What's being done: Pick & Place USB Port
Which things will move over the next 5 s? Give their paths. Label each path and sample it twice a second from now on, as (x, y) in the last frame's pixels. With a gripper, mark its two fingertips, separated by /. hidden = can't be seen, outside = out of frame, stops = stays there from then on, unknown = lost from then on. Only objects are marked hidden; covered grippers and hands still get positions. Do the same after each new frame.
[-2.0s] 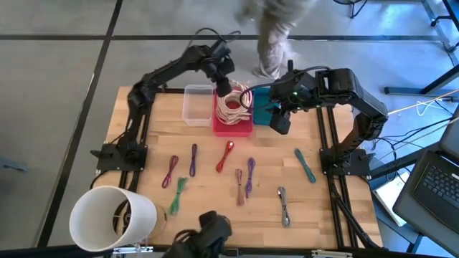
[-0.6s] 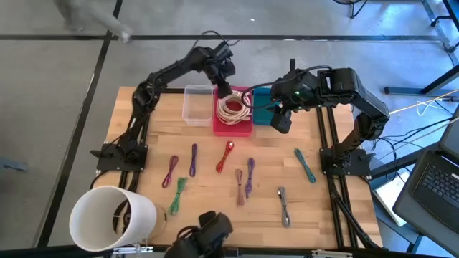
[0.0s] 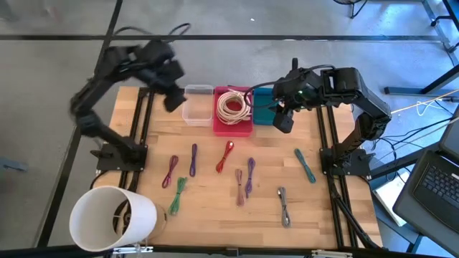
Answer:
maroon USB cable: (170, 171) (170, 171) (170, 171) (170, 171) (170, 171) (169, 171) (181, 138) (188, 115) (196, 92) (198, 87) (196, 96)
robot's left gripper: (183, 95)/(186, 100) (162, 137)/(167, 141) (168, 164)/(173, 166) (165, 166)/(171, 169) (171, 169)/(176, 172) (171, 169)/(171, 169) (183, 138)/(183, 138) (190, 71)/(190, 71) (201, 78)/(202, 78) (201, 88)/(201, 88) (199, 100)/(199, 100)

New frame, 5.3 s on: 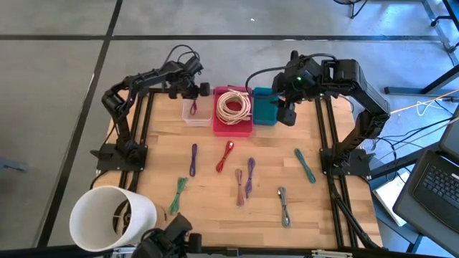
dark purple USB cable: (193, 161) (193, 161) (193, 161) (193, 161) (193, 161) (193, 161) (193, 160) (192, 160) (197, 143) (195, 92) (199, 92)
robot's left gripper: (195, 99)/(195, 99) (193, 100)/(194, 100) (196, 108)/(196, 108) (195, 105)/(202, 105) (191, 112)/(197, 113) (188, 145)/(194, 146) (189, 159)/(196, 159) (191, 163)/(197, 163) (199, 146)/(199, 146) (196, 95)/(196, 95) (199, 93)/(200, 93)

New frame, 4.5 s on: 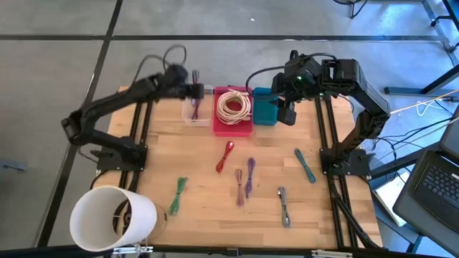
dark purple USB cable: (195, 88) (199, 92) (200, 102) (201, 106) (203, 107) stops
robot's left gripper: (196, 93)/(196, 93) (200, 95)/(200, 95) (202, 107)/(203, 107) (202, 109)/(203, 109) (200, 105)/(205, 105) (176, 126)/(181, 128) (177, 167)/(182, 170) (173, 194)/(178, 195) (171, 193)/(176, 194) (176, 195)/(181, 196) (181, 196)/(185, 198)
robot's right gripper: (269, 102)/(271, 93) (269, 102)/(271, 93) (269, 102)/(271, 93) (269, 102)/(271, 93) (269, 102)/(271, 93) (269, 102)/(271, 93) (269, 102)/(271, 93) (269, 102)/(271, 93) (266, 100)/(267, 90) (259, 94)/(260, 83) (258, 93)/(260, 83)

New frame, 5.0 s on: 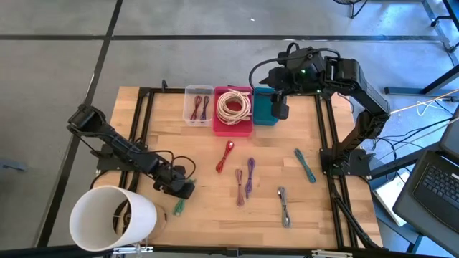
green USB cable: (184, 198) (191, 199) (209, 165) (228, 128) (245, 100) (254, 98) (256, 100) (276, 91) (284, 90) (275, 97) (267, 104)
robot's left gripper: (181, 196)/(185, 198) (189, 197)/(190, 198) (211, 178)/(211, 178) (227, 119)/(227, 119) (251, 100)/(251, 100) (257, 102)/(257, 102) (257, 104)/(257, 104) (241, 97)/(242, 102) (215, 92)/(218, 98) (209, 88)/(213, 93) (209, 86)/(212, 91)
robot's right gripper: (258, 93)/(260, 83) (256, 92)/(258, 82) (259, 103)/(259, 93) (261, 108)/(261, 99) (252, 100)/(253, 90) (251, 100)/(252, 90) (252, 95)/(253, 92) (286, 75)/(287, 74) (259, 83)/(259, 83) (269, 90)/(270, 90) (264, 100)/(264, 100)

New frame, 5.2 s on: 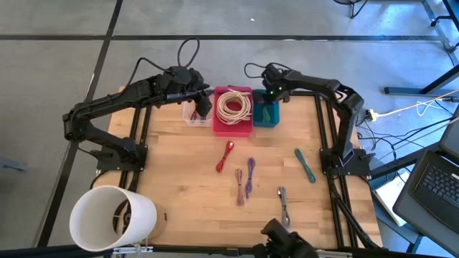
teal USB cable: (305, 166) (305, 166) (305, 166) (305, 166) (305, 166) (305, 166) (305, 166) (295, 138) (285, 110) (273, 102) (260, 100)
robot's left gripper: (209, 86)/(213, 91) (209, 87)/(212, 91) (209, 87)/(212, 91) (209, 89)/(212, 93) (211, 88)/(214, 92) (213, 89)/(215, 93) (214, 91)/(216, 95) (214, 91)/(216, 95) (216, 91)/(218, 95) (242, 85)/(242, 89) (251, 98)/(249, 103)
robot's right gripper: (263, 105)/(263, 105) (259, 107)/(262, 107) (268, 93)/(275, 90) (300, 132)/(308, 129) (309, 158)/(316, 155) (304, 161)/(310, 158) (303, 166)/(308, 162) (303, 162)/(304, 162) (286, 119)/(287, 118) (268, 89)/(269, 88) (248, 97)/(249, 96)

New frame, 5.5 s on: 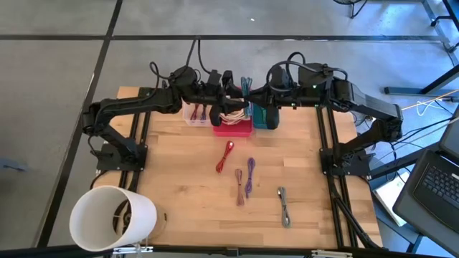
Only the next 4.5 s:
teal USB cable: (247, 97) (244, 99) (242, 95) (239, 75) (216, 46) (209, 66) (202, 89) (200, 100) (200, 105) (201, 107)
robot's left gripper: (251, 96)/(249, 104) (249, 104)/(249, 105) (249, 100)/(249, 101) (246, 86)/(246, 87) (215, 46)/(216, 47) (210, 70)/(211, 70) (201, 96)/(202, 97) (200, 106)/(200, 106) (201, 107)/(201, 107) (200, 109)/(204, 109)
robot's right gripper: (245, 96)/(245, 95) (242, 98)/(242, 97) (262, 91)/(268, 79) (304, 86)/(313, 77) (301, 87)/(310, 78) (295, 90)/(304, 80) (298, 92)/(307, 83) stops

